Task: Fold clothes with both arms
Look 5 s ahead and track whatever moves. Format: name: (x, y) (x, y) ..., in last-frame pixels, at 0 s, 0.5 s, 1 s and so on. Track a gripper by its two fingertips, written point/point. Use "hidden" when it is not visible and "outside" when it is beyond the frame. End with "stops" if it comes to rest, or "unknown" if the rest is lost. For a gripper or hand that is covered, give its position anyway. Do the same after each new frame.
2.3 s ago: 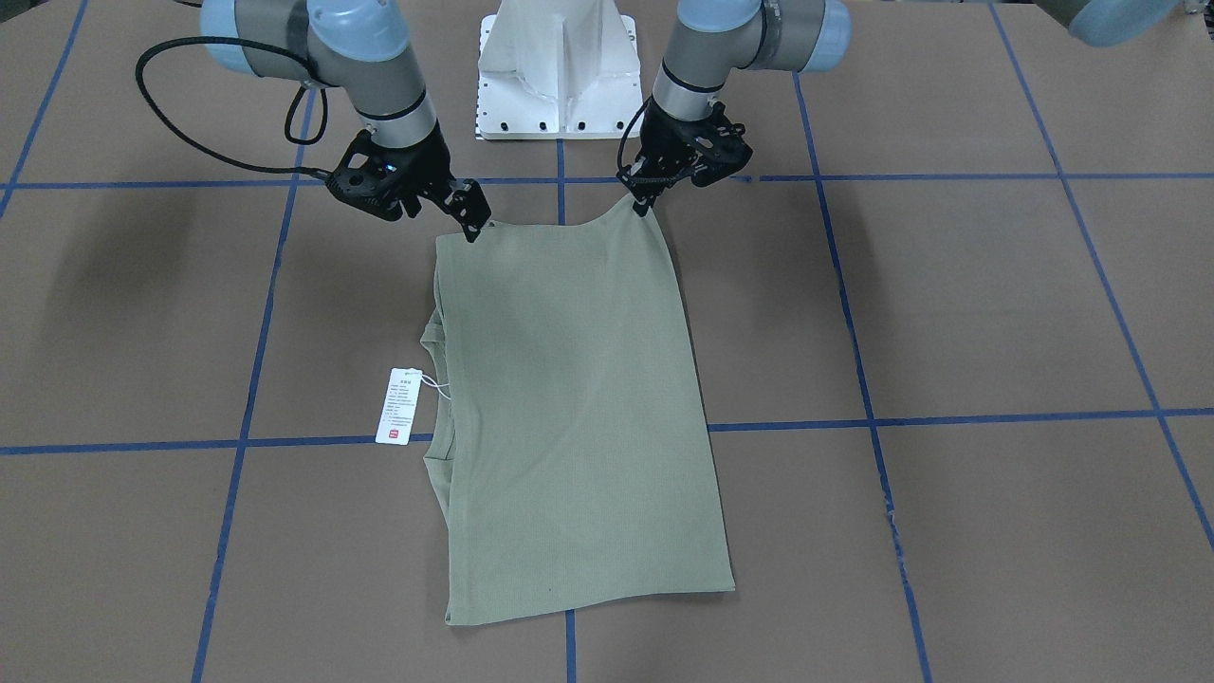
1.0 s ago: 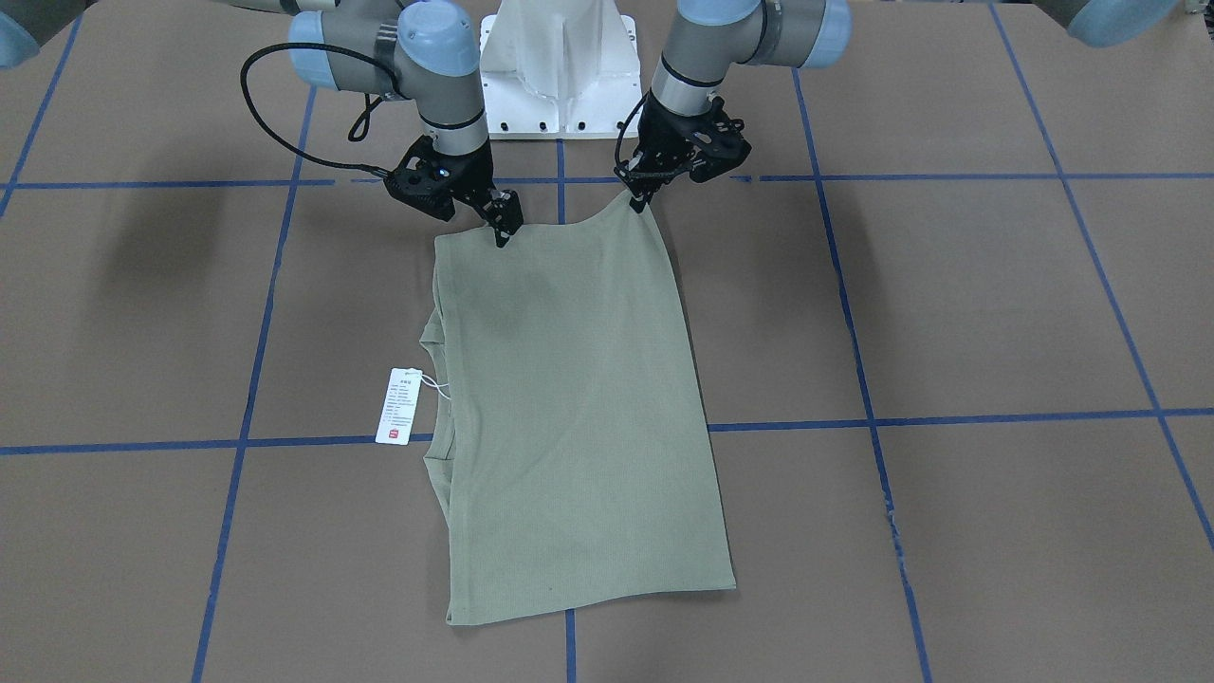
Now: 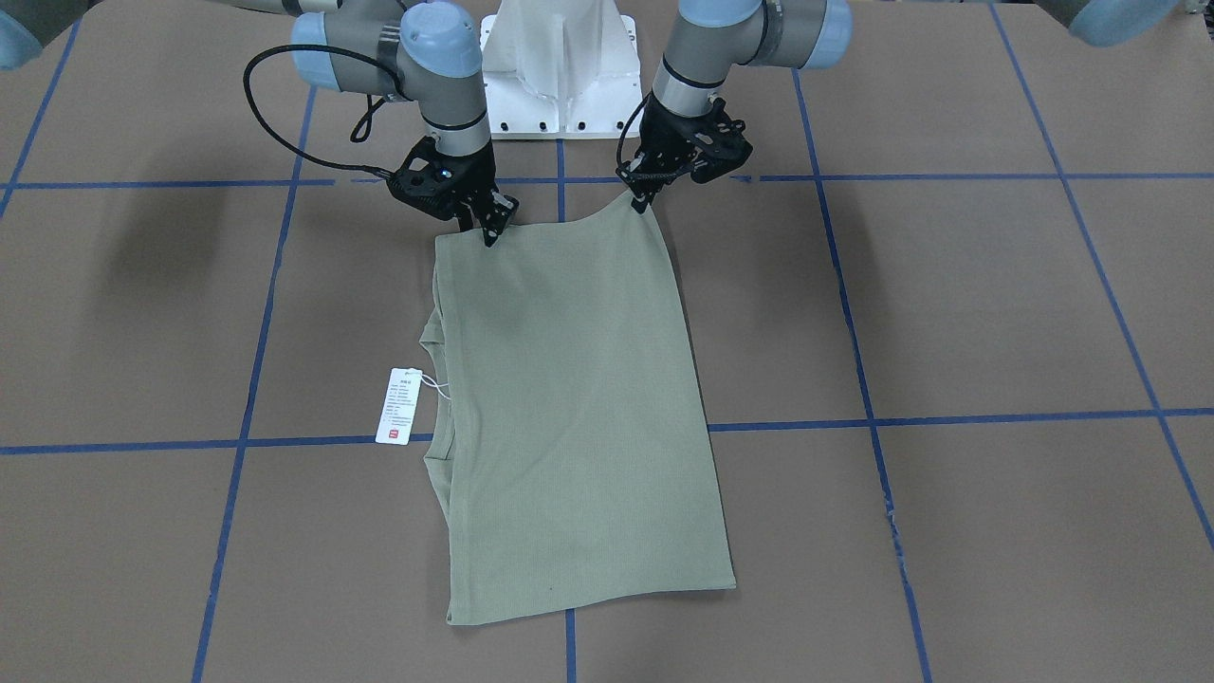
green shirt with tag: (573, 417) (573, 415) (572, 388) (572, 347) (571, 307) (576, 327) (582, 353) (586, 374) stops
robot's left gripper: (639, 211)/(637, 211) (637, 210)/(636, 211) (633, 192)/(631, 193) (629, 122)/(628, 123) (637, 113)/(636, 114) (663, 194)/(661, 194) (664, 274)/(663, 274) (683, 336)/(681, 337) (698, 385)/(696, 387) (764, 449)/(717, 470) (863, 454)/(800, 476)
robot's right gripper: (491, 243)/(469, 232) (482, 238)/(480, 237) (484, 216)/(482, 215) (478, 150)/(476, 150) (480, 146)/(478, 146) (486, 244)/(484, 243) (512, 341)/(510, 341) (520, 393)/(518, 393) (528, 434)/(524, 433) (536, 489)/(481, 464) (483, 515)/(413, 489)

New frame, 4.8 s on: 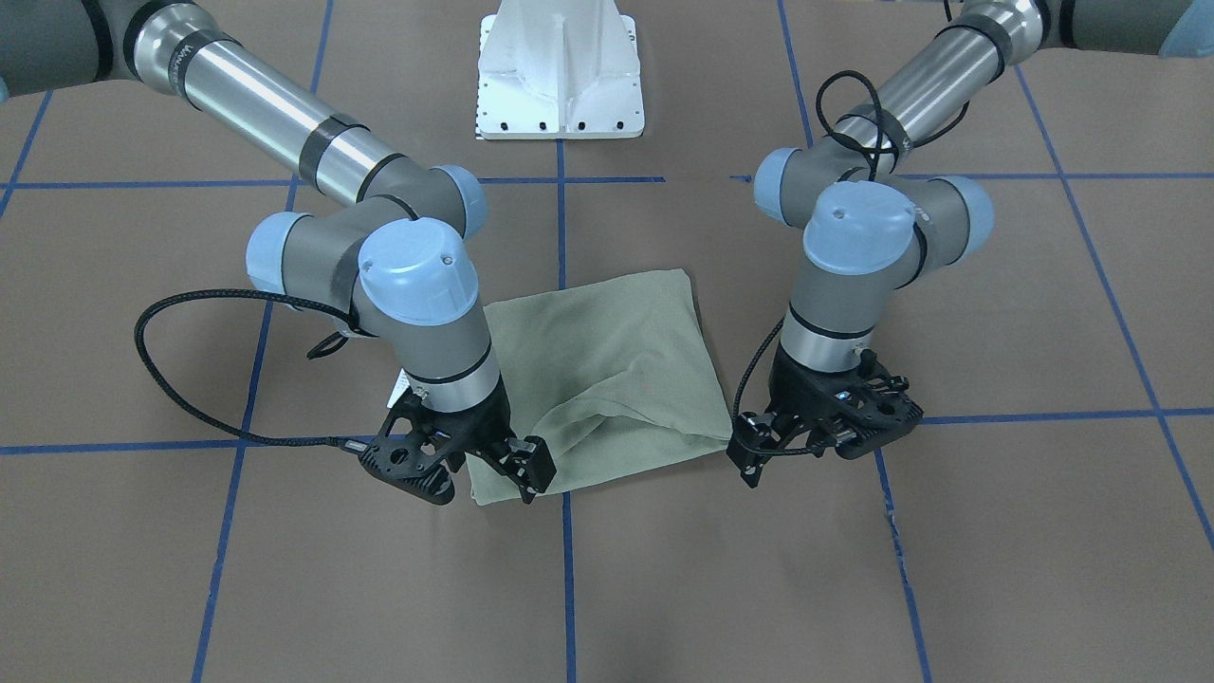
robot's left gripper: (808, 456)/(747, 482) (955, 437)/(885, 450) outside/(1128, 398) outside outside outside outside outside stops
robot's right gripper: (525, 499)/(458, 470) (368, 543)/(292, 525) (63, 543)/outside outside outside outside outside outside outside outside outside

